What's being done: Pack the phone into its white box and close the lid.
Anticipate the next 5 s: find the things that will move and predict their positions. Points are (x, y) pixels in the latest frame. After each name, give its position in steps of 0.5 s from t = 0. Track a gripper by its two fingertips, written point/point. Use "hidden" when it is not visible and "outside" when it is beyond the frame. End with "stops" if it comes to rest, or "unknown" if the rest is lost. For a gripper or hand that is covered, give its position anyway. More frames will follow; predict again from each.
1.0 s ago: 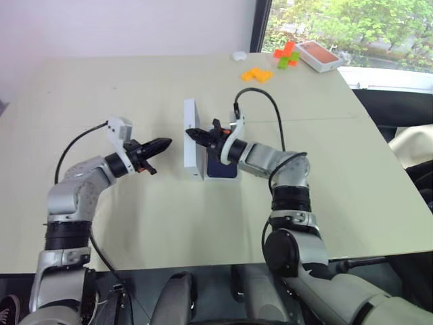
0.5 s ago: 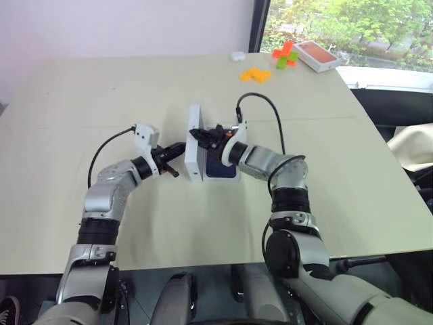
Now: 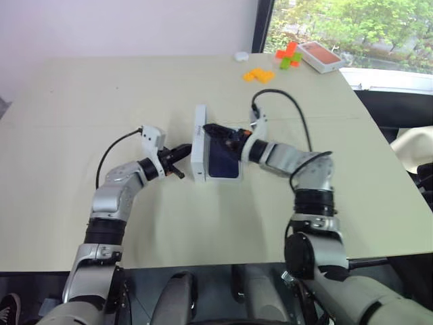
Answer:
white box lid with blue phone picture: (200, 143) (210, 146) (219, 151) (220, 151) (222, 151) (224, 151) (227, 149) (229, 150) (226, 150) stops
left gripper: (193, 145)/(192, 147) (197, 140)/(196, 143) (198, 135)/(198, 137) (189, 146)/(188, 148) (194, 152)/(194, 154) (206, 152)/(206, 155) (209, 146)/(208, 148) (210, 148)/(209, 150) (208, 148)/(207, 150) (206, 151)/(206, 153) (200, 150)/(199, 152)
right gripper: (204, 125)/(202, 127) (230, 126)/(225, 130) (248, 133)/(237, 139) (244, 137)/(243, 139) (241, 142)/(240, 144) (242, 143)/(242, 145) stops

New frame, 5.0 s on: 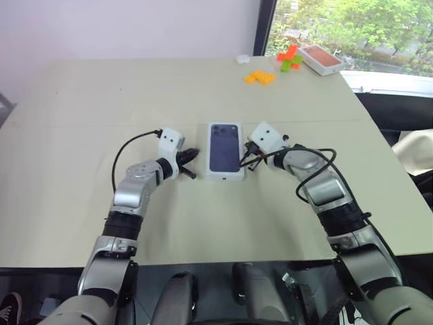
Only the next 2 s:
left gripper: (200, 150)/(199, 152) (207, 128)/(206, 131) (214, 137)/(212, 140) (207, 163)/(206, 166) (205, 171)/(204, 173)
right gripper: (245, 144)/(244, 146) (249, 118)/(247, 120) (240, 145)/(239, 147) (239, 156)/(238, 158) (237, 168)/(237, 170)

